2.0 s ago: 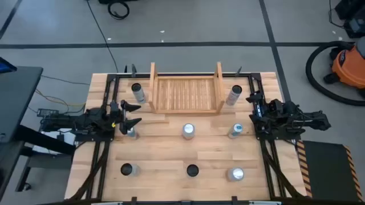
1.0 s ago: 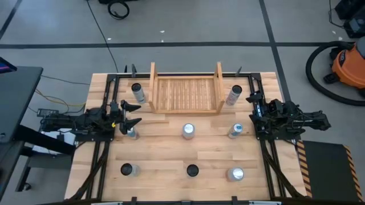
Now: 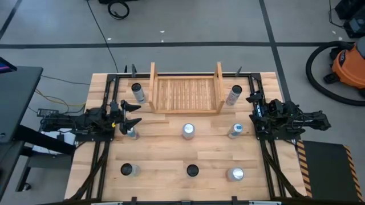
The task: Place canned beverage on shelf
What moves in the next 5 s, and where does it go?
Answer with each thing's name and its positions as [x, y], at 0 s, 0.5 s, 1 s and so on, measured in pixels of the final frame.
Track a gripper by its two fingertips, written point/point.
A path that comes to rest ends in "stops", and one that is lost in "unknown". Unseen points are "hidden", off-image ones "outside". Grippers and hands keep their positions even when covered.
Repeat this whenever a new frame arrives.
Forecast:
robot's left gripper: [142, 107]/[142, 119] [142, 107]/[142, 119] [143, 110]/[142, 124] [144, 113]/[142, 126] [144, 113]/[143, 127] [143, 112]/[142, 126] [139, 101]/[142, 115] [128, 86]/[139, 98] [128, 80]/[140, 87] [133, 83]/[146, 88] [134, 85]/[147, 90]

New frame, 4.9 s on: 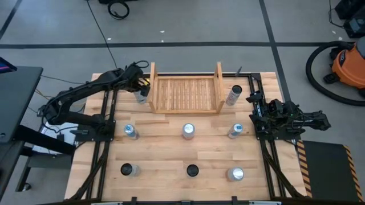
white can with black top: [139, 93] [139, 93] [139, 93] [139, 93] [139, 93] [139, 93] [138, 91] [142, 85] [151, 79] [160, 73] [164, 73]
robot's left gripper: [134, 85]/[147, 90] [132, 86]/[144, 91] [131, 86]/[143, 92] [133, 87]/[142, 92] [134, 88]/[142, 93] [135, 88]/[142, 93] [134, 87]/[141, 93] [131, 72]/[139, 78] [138, 61]/[145, 68] [156, 62]/[161, 71] [165, 66]/[166, 76]

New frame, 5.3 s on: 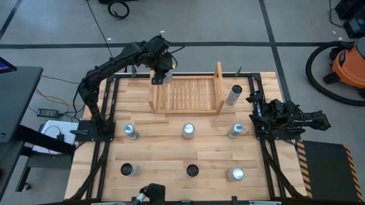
white can with black top: [166, 73] [163, 75] [165, 79] stops
robot's left gripper: [166, 65]/[166, 75] [163, 68]/[164, 77] [165, 72]/[166, 80] [166, 71]/[168, 78] [166, 72]/[168, 80] [164, 73]/[166, 81] [165, 69]/[168, 78] [164, 72]/[167, 81] [163, 71]/[167, 80] [164, 73]/[166, 81] [166, 74]/[165, 82]

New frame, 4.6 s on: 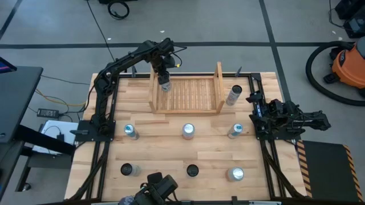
robot's left gripper: [164, 73]/[166, 81] [166, 74]/[165, 82] [166, 74]/[165, 82] [166, 74]/[165, 82] [168, 72]/[166, 81] [167, 68]/[166, 79] [165, 70]/[167, 80] [161, 82]/[162, 93] [151, 86]/[153, 98] [148, 88]/[149, 101] [148, 88]/[149, 101]
robot's right gripper: [249, 114]/[246, 98] [249, 114]/[246, 98] [249, 114]/[246, 98] [249, 114]/[246, 98] [249, 115]/[246, 98] [249, 114]/[246, 98] [249, 114]/[246, 98] [249, 114]/[246, 98] [249, 114]/[246, 98] [256, 113]/[251, 96] [257, 110]/[251, 94]

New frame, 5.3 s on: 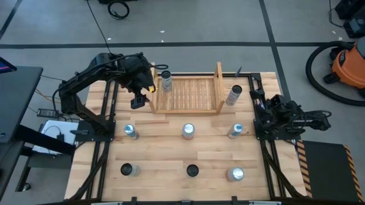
white can with black top: [234, 95] [234, 95] [234, 95] [234, 95] [234, 95] [234, 95] [234, 95] [234, 95] [234, 95] [233, 97] [234, 87]
robot's right gripper: [254, 105]/[250, 91] [243, 97]/[243, 87] [239, 94]/[244, 84] [241, 86]/[250, 77] [239, 82]/[250, 75] [232, 85]/[244, 80] [231, 91]/[242, 86] [229, 94]/[241, 89] [232, 95]/[239, 91] [231, 98]/[238, 93] [234, 90]/[242, 85]

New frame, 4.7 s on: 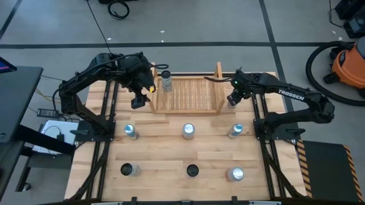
white can with black top: [235, 97] [234, 81] [222, 68] [208, 69] [199, 76] [191, 79] [185, 80] [183, 82] stops
robot's right gripper: [233, 97]/[241, 93] [234, 83]/[242, 78] [226, 66]/[233, 60] [208, 71]/[214, 63] [201, 77]/[206, 69] [192, 77]/[196, 70] [185, 81]/[189, 73] [185, 83]/[188, 76] stops

